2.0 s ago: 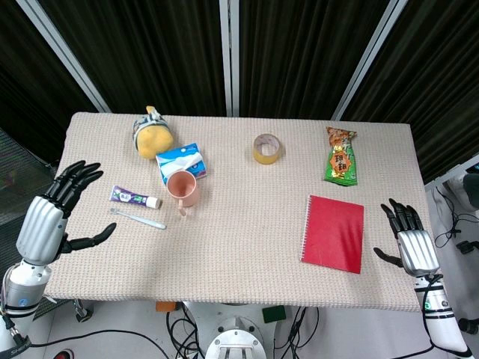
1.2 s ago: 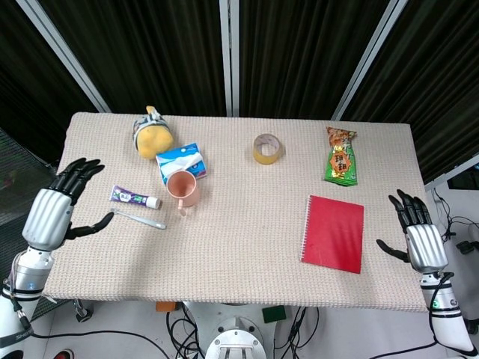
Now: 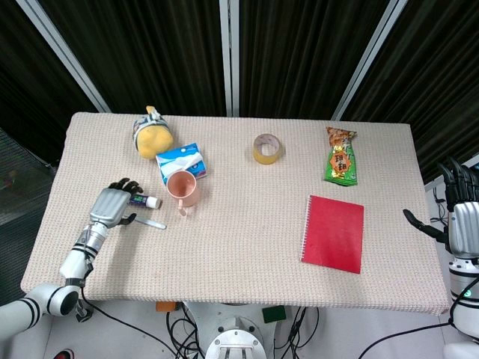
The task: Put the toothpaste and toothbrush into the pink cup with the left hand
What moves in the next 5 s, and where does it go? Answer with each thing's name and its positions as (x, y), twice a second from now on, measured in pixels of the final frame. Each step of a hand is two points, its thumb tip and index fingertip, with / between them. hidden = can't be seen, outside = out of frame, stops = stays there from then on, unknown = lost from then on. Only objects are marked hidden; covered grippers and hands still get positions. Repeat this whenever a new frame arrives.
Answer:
purple toothpaste tube: (135, 197) (135, 197) (135, 200) (137, 196) (123, 182) (126, 172) (156, 166) (179, 175) (175, 179) (175, 183) (174, 184)
left robot hand: (135, 215)/(142, 191) (138, 207)/(146, 188) (140, 206)/(144, 191) (141, 201)/(144, 190) (126, 188)/(125, 174) (128, 176)/(127, 162) (157, 171)/(157, 156) (181, 178)/(182, 162) (177, 182)/(177, 166) (176, 190)/(178, 176) (177, 191)/(183, 171)
right robot hand: (404, 210)/(439, 165) (406, 211)/(442, 166) (408, 209)/(442, 167) (405, 210)/(437, 168) (406, 210)/(440, 169) (409, 211)/(442, 168) (415, 209)/(450, 168) (423, 209)/(460, 166) (420, 212)/(455, 168) (426, 211)/(463, 169) (427, 212)/(463, 170)

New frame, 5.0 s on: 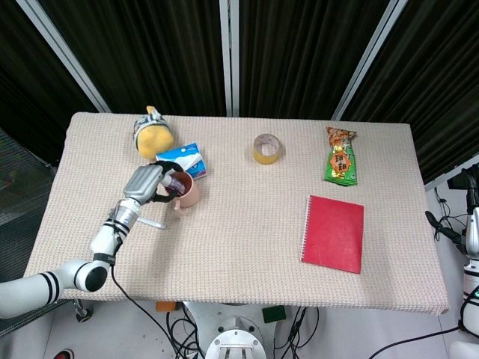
light blue toothbrush: (138, 219) (138, 219) (138, 219) (138, 219) (138, 219) (138, 219) (137, 219) (128, 209) (119, 193) (150, 173) (175, 165)
left robot hand: (177, 191)/(183, 171) (174, 185)/(180, 157) (105, 221)/(107, 206) (133, 235)/(139, 219) (140, 229)/(148, 212) (142, 224)/(146, 214) (142, 222)/(145, 214) (135, 212)/(135, 205) (123, 197)/(122, 190) (154, 180)/(153, 169) (177, 170)/(175, 158)
right robot hand: (427, 212)/(463, 170) (427, 211)/(466, 168) (430, 210)/(478, 171) (422, 215)/(463, 172) (424, 218)/(467, 177) (424, 219)/(467, 179) (425, 219)/(467, 180) (423, 220)/(464, 180) (421, 219)/(460, 178) (419, 219)/(455, 177) (422, 218)/(460, 179)

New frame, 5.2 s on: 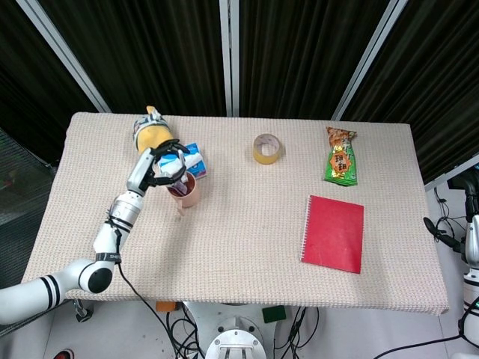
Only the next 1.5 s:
light blue toothbrush: (183, 166) (185, 172) stops
left robot hand: (184, 168)/(182, 156) (186, 174)/(184, 162) (183, 175)/(178, 162) (151, 171)/(141, 149)

